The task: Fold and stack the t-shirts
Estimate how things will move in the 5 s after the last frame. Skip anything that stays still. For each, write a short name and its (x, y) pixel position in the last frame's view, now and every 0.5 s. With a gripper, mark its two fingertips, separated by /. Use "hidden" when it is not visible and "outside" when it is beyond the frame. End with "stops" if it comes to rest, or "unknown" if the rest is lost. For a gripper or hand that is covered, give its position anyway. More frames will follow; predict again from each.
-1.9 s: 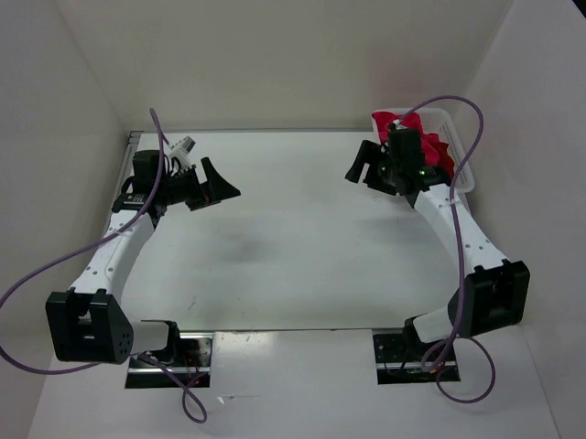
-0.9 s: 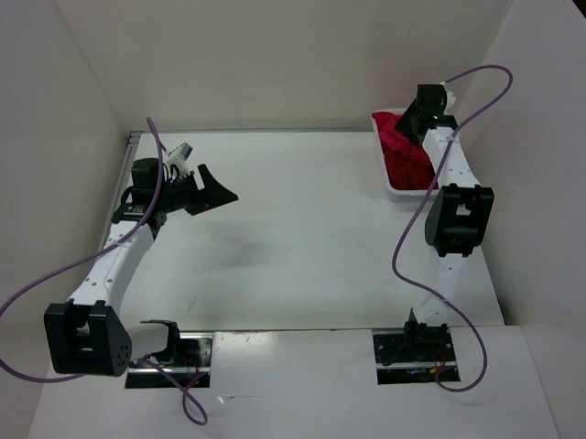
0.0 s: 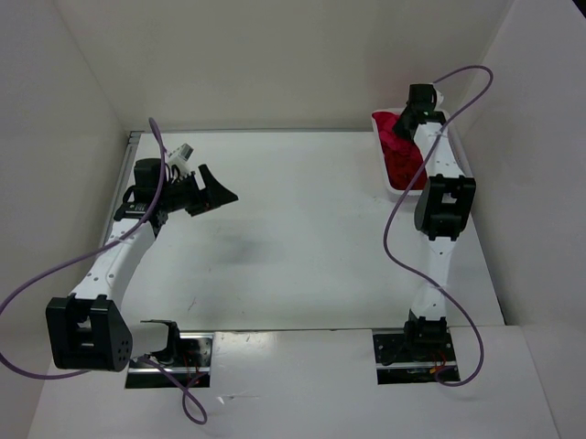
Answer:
crimson pink t-shirt: (414, 139) (410, 124) (301, 138) (325, 239) (314, 230) (313, 229) (313, 229) (311, 226) (305, 216) (282, 215) (270, 219)
left gripper: (204, 165)/(238, 198) (201, 148)/(238, 181) (169, 138)/(213, 164) (164, 146)/(206, 171) (225, 166)/(251, 200) (247, 167)/(267, 200) (264, 166)/(279, 199) (264, 181)/(268, 184) (227, 177)/(231, 180) (192, 154)/(211, 170) (202, 166)/(228, 199)
right gripper: (393, 129)/(399, 134) (401, 81)/(405, 86) (398, 16)/(399, 23) (306, 164)/(309, 168) (303, 157)/(331, 167) (318, 202)/(342, 214) (335, 252)/(351, 265) (337, 221)/(340, 226) (286, 129)/(289, 134) (288, 98)/(290, 103) (331, 141)/(334, 147)

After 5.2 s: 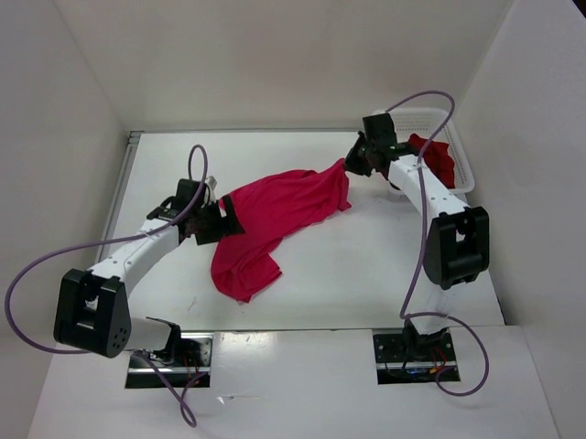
crimson pink t-shirt: (277, 219) (288, 218) (288, 218) (280, 179) (274, 181) (262, 216) (270, 221) (273, 217) (273, 210) (273, 204) (273, 204)
left gripper: (228, 196)/(244, 232) (215, 214)/(231, 248) (222, 250)/(225, 256) (177, 145)/(178, 150) (172, 121)/(173, 126) (204, 119)/(212, 139) (210, 146)/(226, 181) (206, 197)/(218, 222) (207, 187)/(215, 200) (190, 174)/(203, 198) (197, 231)/(193, 241)
right gripper: (343, 164)/(346, 169) (366, 160)/(368, 165) (367, 168)/(370, 172) (386, 128)/(389, 134) (384, 126)/(387, 132) (357, 170)/(361, 175) (351, 177)/(359, 183) (357, 169)/(369, 178) (364, 184)/(373, 193) (362, 197)/(370, 205) (362, 204)/(368, 210)

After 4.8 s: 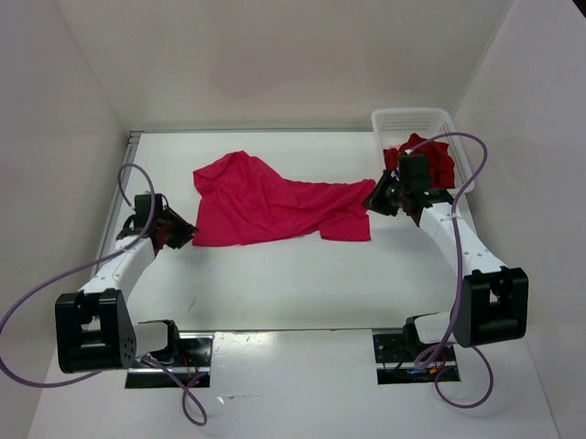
crimson pink t-shirt: (273, 204) (273, 204) (273, 204) (274, 202) (275, 201) (275, 201) (275, 200) (295, 175) (293, 168) (269, 165) (286, 104)
left gripper: (197, 228)/(193, 236) (197, 237)/(193, 249) (199, 238)/(197, 244) (192, 224)/(192, 230) (191, 216)/(191, 221) (192, 215)/(192, 220) (196, 211)/(196, 216) (163, 125)/(162, 131) (145, 95)/(144, 100) (155, 98)/(154, 103) (139, 84)/(138, 90)
right gripper: (363, 203)/(367, 209) (362, 207)/(368, 212) (361, 209)/(368, 216) (365, 216)/(375, 227) (367, 234)/(375, 247) (368, 234)/(371, 241) (366, 221)/(368, 228) (412, 106)/(413, 113) (421, 43)/(422, 50) (371, 64)/(374, 70) (387, 48)/(389, 54)

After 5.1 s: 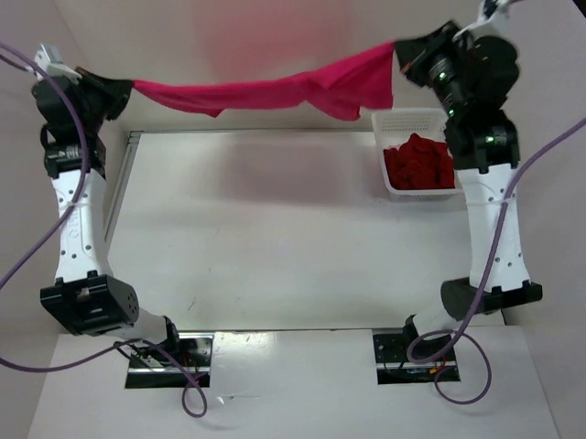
crimson pink t-shirt: (291, 89) (285, 122) (279, 156) (272, 189) (271, 187) (269, 183) (268, 183) (268, 183) (267, 183) (262, 182) (256, 183)
left gripper: (134, 80)/(133, 86) (146, 130)/(145, 136) (158, 180)/(158, 186) (170, 230)/(170, 236) (171, 221)/(172, 228) (172, 208)/(168, 220) (175, 213)/(169, 228) (178, 235)/(177, 247) (175, 232)/(176, 239) (164, 230)/(165, 235) (157, 228)/(158, 234)
right gripper: (395, 42)/(396, 48) (383, 93)/(384, 98) (371, 144)/(373, 148) (360, 194)/(362, 198) (350, 173)/(353, 178) (345, 157)/(351, 164) (348, 171)/(356, 180) (356, 209)/(361, 216) (347, 209)/(353, 215) (341, 197)/(353, 203) (328, 213)/(341, 218)

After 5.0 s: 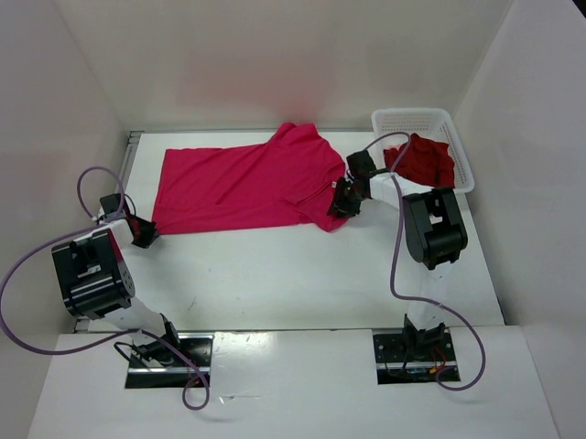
crimson pink t-shirt: (256, 183) (256, 183) (256, 182) (256, 182) (255, 181) (257, 186) (259, 192) (263, 201) stops
left gripper: (157, 228)/(158, 234) (157, 228)/(158, 234) (157, 227)/(158, 233) (157, 227)/(158, 233) (154, 223)/(155, 230) (154, 226)/(155, 233) (157, 227)/(158, 233) (169, 221)/(168, 228) (226, 219)/(225, 223) (236, 230)/(236, 234) (239, 231)/(239, 235)
right gripper: (328, 213)/(341, 218) (331, 210)/(336, 214) (331, 181)/(336, 185) (335, 186)/(347, 192) (344, 208)/(354, 218) (349, 220)/(354, 227) (350, 226)/(353, 230) (343, 218)/(348, 222) (294, 222)/(300, 224) stops

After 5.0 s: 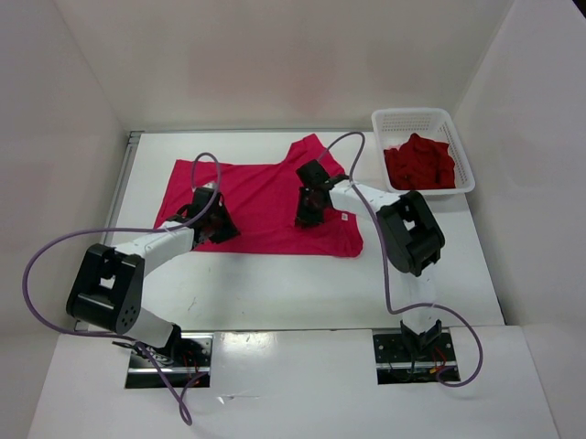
crimson pink t-shirt: (264, 204) (264, 204) (264, 204) (264, 204) (264, 204) (264, 206) (268, 220) (272, 224) stops
left gripper: (239, 230)/(239, 235) (240, 232)/(240, 237) (236, 226)/(236, 231) (221, 207)/(224, 215) (179, 181)/(197, 210) (173, 177)/(193, 207) (159, 166)/(179, 191) (172, 156)/(189, 178) (183, 155)/(193, 172) (192, 165)/(191, 174) (198, 167)/(192, 175)
right gripper: (295, 224)/(304, 227) (291, 213)/(297, 216) (290, 205)/(296, 207) (296, 207)/(302, 209) (274, 238)/(280, 240) (278, 247)/(283, 248) (286, 257)/(292, 258) (289, 232)/(294, 233) (294, 206)/(301, 208) (303, 180)/(312, 184) (307, 157)/(321, 163)

